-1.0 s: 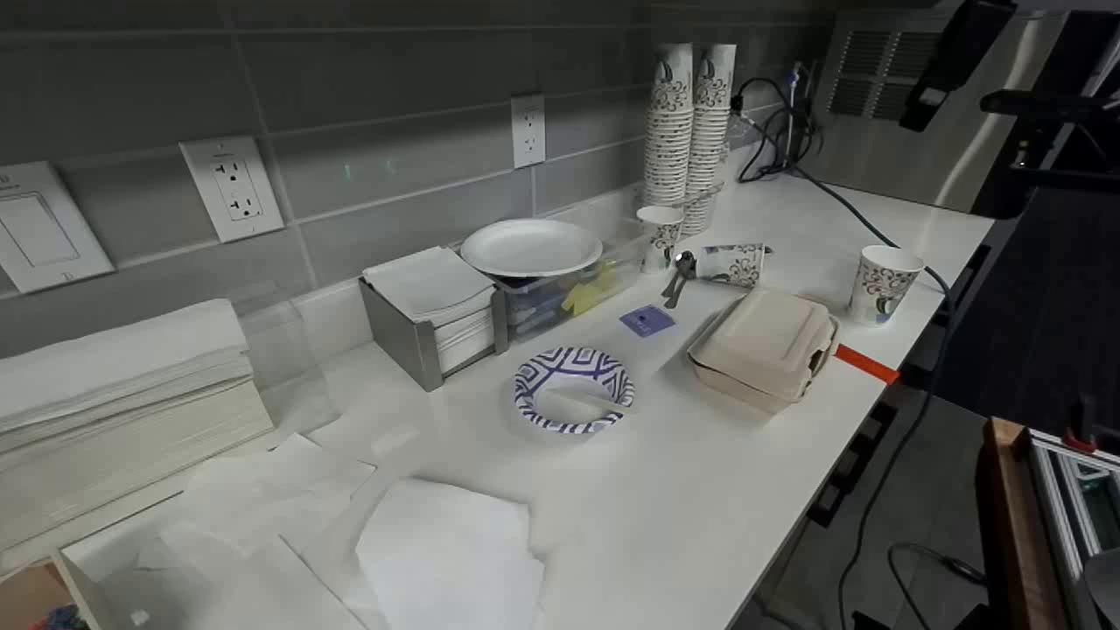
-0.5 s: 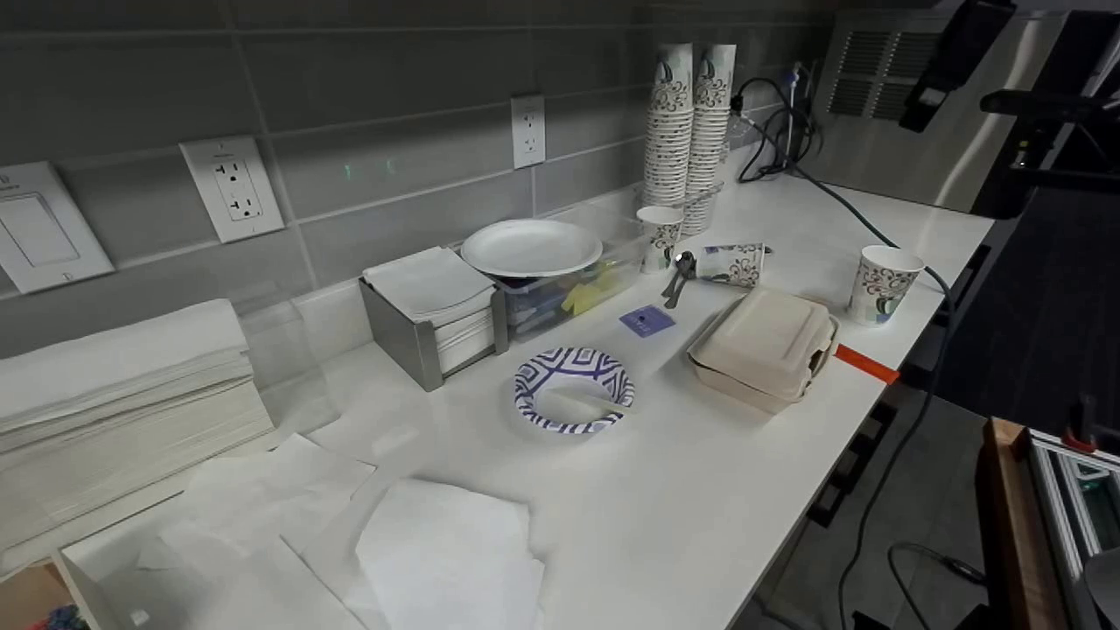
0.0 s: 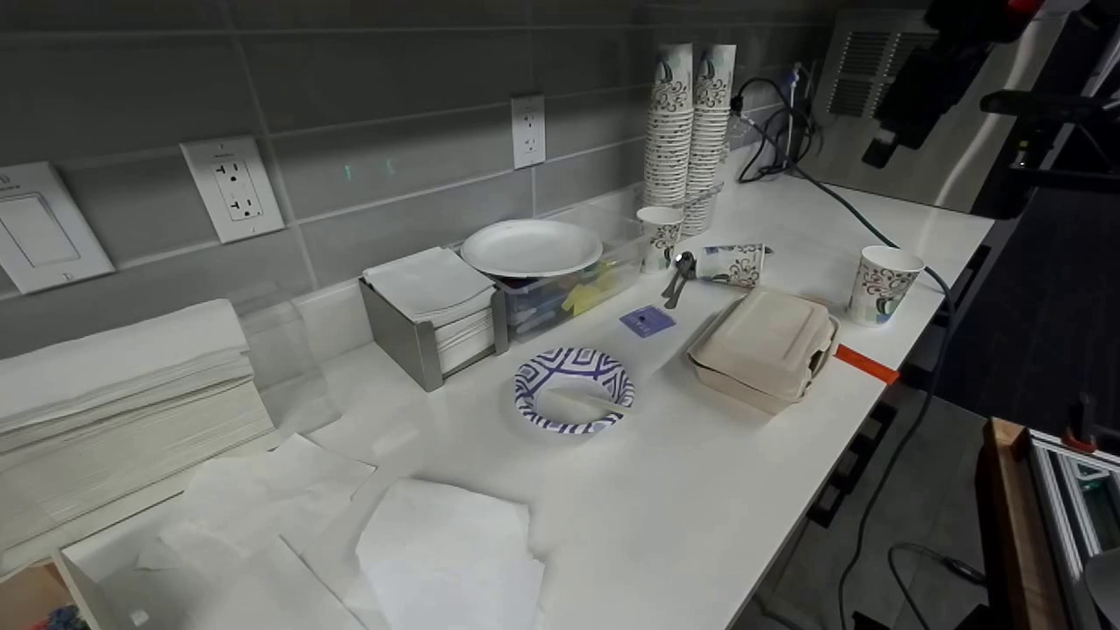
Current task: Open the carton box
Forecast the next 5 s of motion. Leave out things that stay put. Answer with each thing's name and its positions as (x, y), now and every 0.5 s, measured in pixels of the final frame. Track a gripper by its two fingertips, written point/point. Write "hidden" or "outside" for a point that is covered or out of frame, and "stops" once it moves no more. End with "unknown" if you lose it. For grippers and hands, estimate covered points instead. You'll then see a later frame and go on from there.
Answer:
gripper: (906, 148)/(872, 167) (884, 241)/(828, 250) (840, 297)/(779, 288) (838, 294)/(777, 284) (842, 318)/(779, 303) (832, 340)/(770, 319) (796, 350)/(747, 328) (768, 334)/(751, 326) (789, 320)/(773, 318) (801, 296)/(789, 298) (808, 281)/(784, 286)

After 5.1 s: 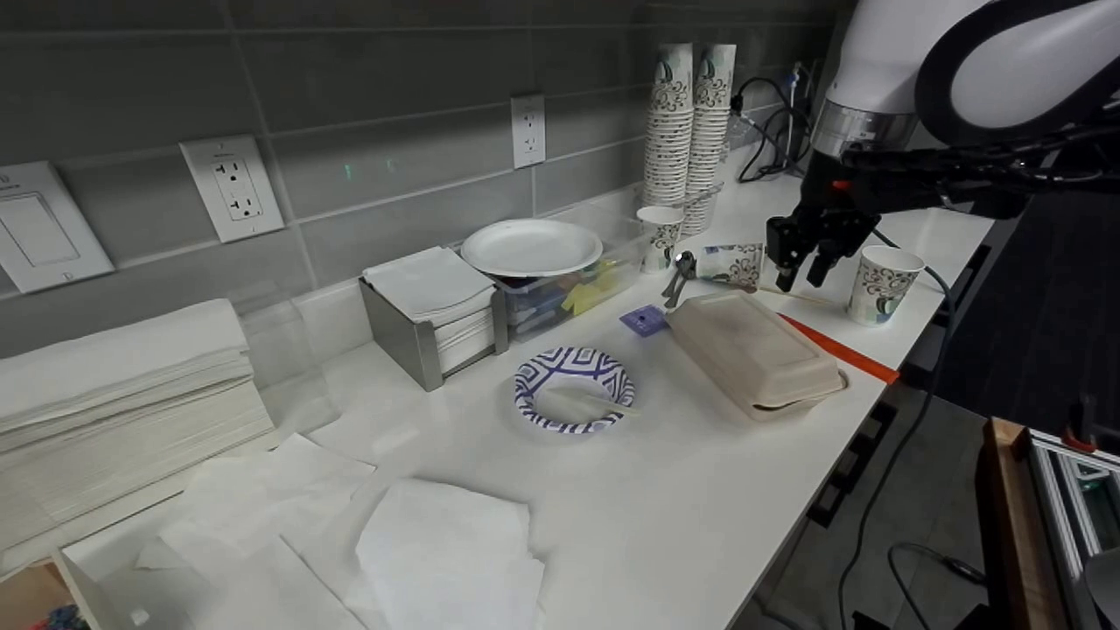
beige clamshell carton box: (754, 355) (754, 355) (745, 351) (737, 338) (741, 321) (745, 304) (741, 288) (730, 274) (717, 282) (711, 314) (708, 338)
gripper: (812, 282)/(784, 288) (822, 313)/(783, 315) (779, 332)/(764, 328) (768, 319)/(766, 318) (790, 298)/(788, 299) (783, 265)/(781, 266) (766, 243)/(765, 245) (759, 235)/(758, 237) (745, 254)/(742, 259) (739, 237)/(720, 274) (781, 240)/(739, 307)

